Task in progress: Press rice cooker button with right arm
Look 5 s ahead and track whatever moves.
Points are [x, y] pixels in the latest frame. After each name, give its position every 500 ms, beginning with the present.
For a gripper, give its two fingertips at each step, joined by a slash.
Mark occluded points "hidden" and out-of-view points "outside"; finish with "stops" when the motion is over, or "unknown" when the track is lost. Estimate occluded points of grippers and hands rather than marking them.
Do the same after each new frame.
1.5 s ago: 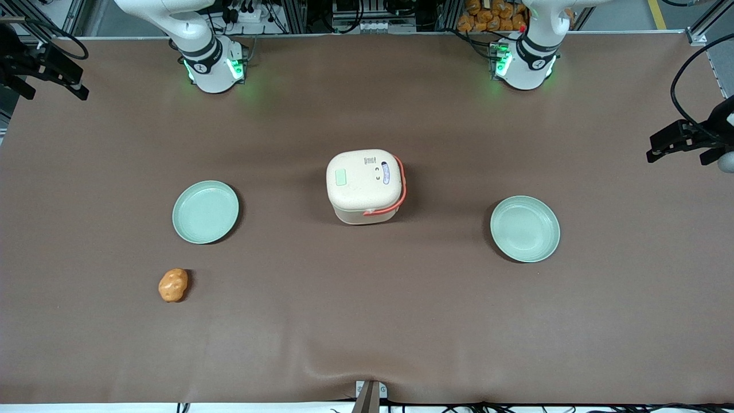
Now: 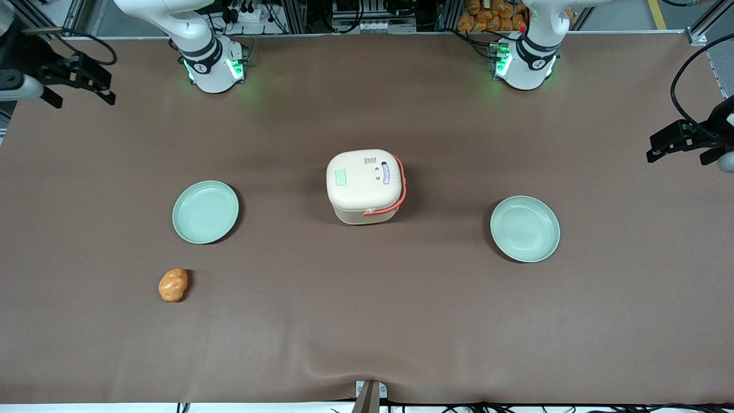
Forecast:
gripper: [65, 105]/[114, 101] [102, 117]/[150, 112] [168, 121]/[214, 122] [229, 124]/[273, 128] [276, 125]/[317, 132] [314, 140]/[345, 145] [331, 163]/[332, 163] [336, 172]/[336, 172] [337, 176]/[337, 176] stops

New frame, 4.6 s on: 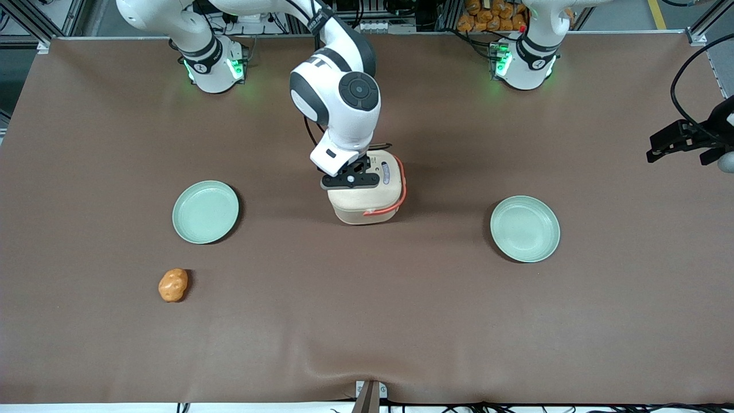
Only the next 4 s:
white rice cooker lid: [364, 178] [364, 178] [390, 158] stops
gripper: [340, 178]/[341, 178] [339, 176]/[340, 176] [294, 146]/[310, 147] [168, 111]/[214, 123] [71, 116]/[122, 121] [41, 115]/[94, 117] [20, 122]/[72, 123] [26, 112]/[76, 113] [26, 95]/[76, 93]

